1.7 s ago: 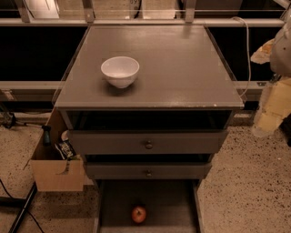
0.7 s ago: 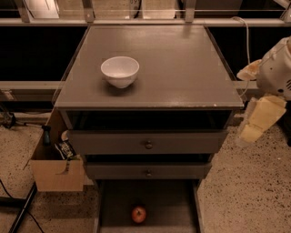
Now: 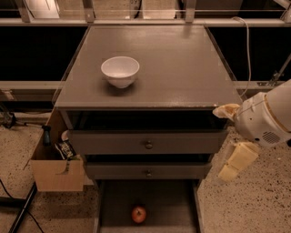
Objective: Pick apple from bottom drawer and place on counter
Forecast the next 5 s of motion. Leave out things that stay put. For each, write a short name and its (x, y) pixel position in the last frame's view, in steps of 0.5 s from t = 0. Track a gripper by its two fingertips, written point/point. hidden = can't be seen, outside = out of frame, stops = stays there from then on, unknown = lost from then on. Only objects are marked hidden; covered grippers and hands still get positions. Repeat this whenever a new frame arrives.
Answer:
robot gripper: (214, 112)/(221, 179) (209, 119)/(217, 185) (205, 137)/(211, 202) (202, 154)/(206, 217) (202, 157)/(206, 219) (197, 163)/(201, 223) (183, 177)/(186, 231) (179, 187)/(177, 231) (172, 189)/(166, 231) (171, 189)/(165, 231) (169, 190)/(162, 231)

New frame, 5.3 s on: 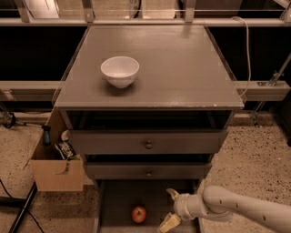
robot gripper: (167, 190)/(160, 231) (161, 195)/(154, 231) (154, 196)/(147, 231) (147, 197)/(139, 231) (146, 196)/(138, 231) (147, 195)/(138, 230) (147, 194)/(138, 228) (146, 196)/(137, 228) (144, 200)/(136, 226) (142, 205)/(135, 225) (142, 206)/(135, 224)

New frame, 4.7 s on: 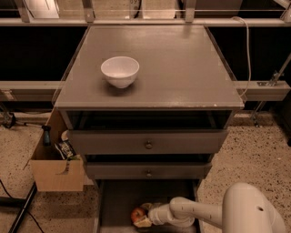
red apple: (138, 215) (138, 216) (139, 216) (139, 216) (143, 216) (148, 215) (154, 214) (164, 212) (173, 205) (183, 195) (189, 185)
robot gripper: (141, 206)/(135, 224) (142, 206)/(135, 224) (142, 206)/(135, 224) (142, 207)/(136, 225) (146, 206)/(139, 225) (150, 205)/(144, 225) (156, 203)/(151, 225) (165, 200)/(161, 224) (175, 192)/(169, 217) (185, 181)/(177, 208) (192, 172)/(183, 200)

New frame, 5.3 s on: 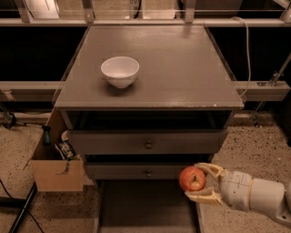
red apple: (192, 179) (195, 171) (199, 146) (198, 113) (189, 62) (186, 68) (181, 79) (177, 76) (176, 71) (179, 75) (182, 79)
robot gripper: (195, 166)/(186, 194) (198, 156)/(188, 186) (201, 129)/(191, 163) (199, 94)/(190, 131) (191, 43)/(181, 82) (189, 49)/(178, 87) (183, 61)/(172, 97) (180, 60)/(169, 92) (179, 56)/(169, 85) (182, 61)/(172, 88) (185, 66)/(175, 90)

